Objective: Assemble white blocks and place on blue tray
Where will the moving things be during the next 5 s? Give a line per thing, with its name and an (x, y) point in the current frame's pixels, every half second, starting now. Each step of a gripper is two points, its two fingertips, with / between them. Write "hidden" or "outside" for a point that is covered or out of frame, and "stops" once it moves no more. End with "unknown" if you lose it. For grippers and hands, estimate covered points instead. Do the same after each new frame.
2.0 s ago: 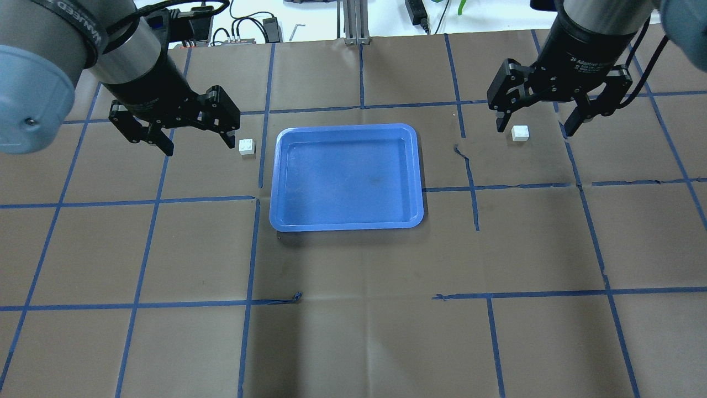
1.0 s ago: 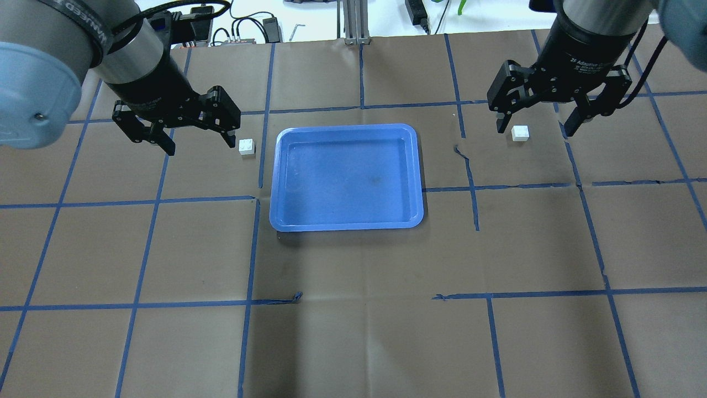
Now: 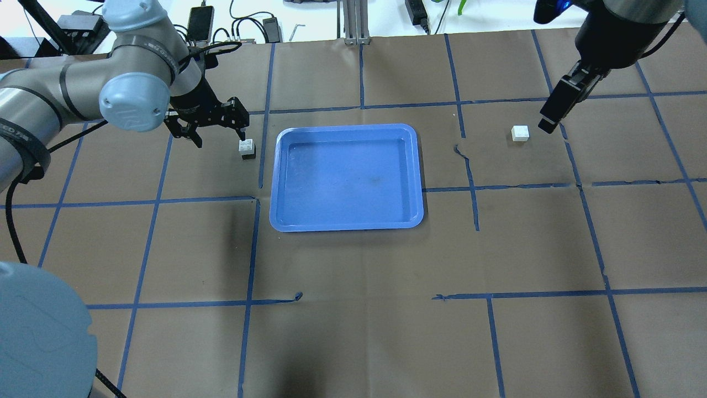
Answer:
white block: (246, 147) (246, 147) (246, 147) (245, 147) (243, 146) (281, 150) (312, 160) hidden (341, 181) stops
robot's left gripper: (202, 142)/(241, 136) (216, 138)/(252, 133) (225, 144)/(258, 139) (236, 147)/(252, 145) (238, 143)/(251, 141) (269, 142)/(284, 143) (313, 159)/(324, 167) (336, 160)/(339, 173) (341, 167)/(342, 180) (341, 174)/(341, 188) (341, 177)/(342, 191)
robot's right gripper: (544, 128)/(576, 99) (588, 114)/(591, 74) (602, 83)/(590, 45) (579, 87)/(568, 52) (559, 110)/(549, 77) (540, 139)/(531, 108) (533, 151)/(525, 121) (531, 152)/(524, 123) (530, 147)/(525, 122) (527, 144)/(522, 123) (524, 140)/(521, 126)

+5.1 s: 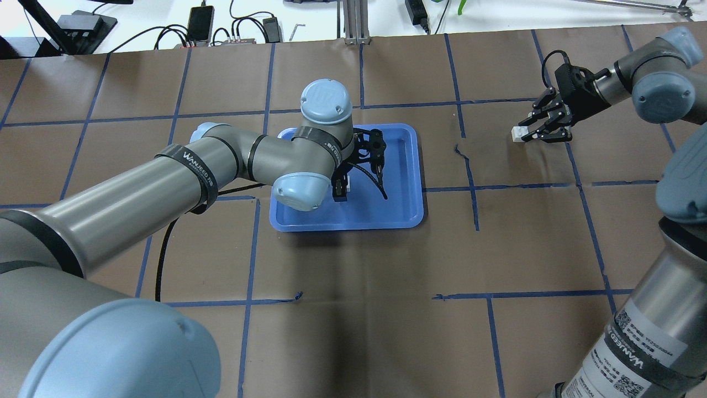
white block: (520, 133) (525, 123) (526, 111) (494, 112) (438, 124) (383, 148) (366, 171) (361, 177) (357, 183) stops
robot's left gripper: (341, 174)/(342, 192) (332, 160)/(334, 190) (291, 148)/(295, 181) (243, 143)/(254, 184) (210, 131)/(244, 167) (172, 133)/(231, 137) (160, 135)/(220, 131) stops
robot's right gripper: (524, 139)/(522, 126) (528, 129)/(526, 117) (530, 113)/(528, 100) (489, 119)/(487, 105) (425, 129)/(425, 116) (381, 156)/(382, 142) (366, 179)/(367, 166) (360, 187)/(360, 174) stops

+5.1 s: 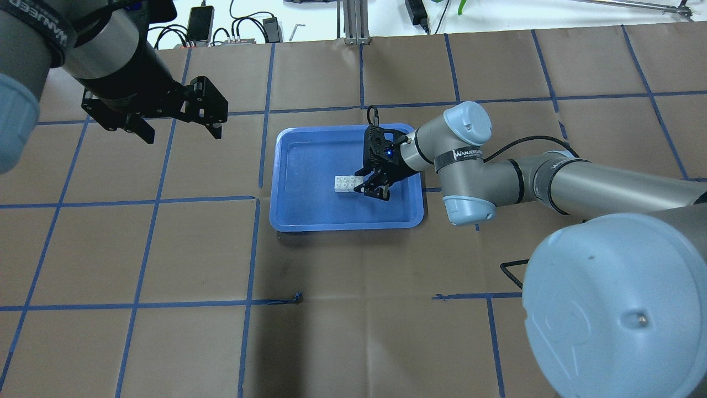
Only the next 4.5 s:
robot's right gripper: (357, 189)/(358, 176) (357, 190)/(358, 175) (356, 191)/(358, 175) (356, 190)/(358, 172) (356, 191)/(362, 162) (366, 176)/(385, 148) (394, 157)/(422, 135) (440, 131)/(479, 117) (482, 125)/(533, 119) (501, 118)/(559, 112)

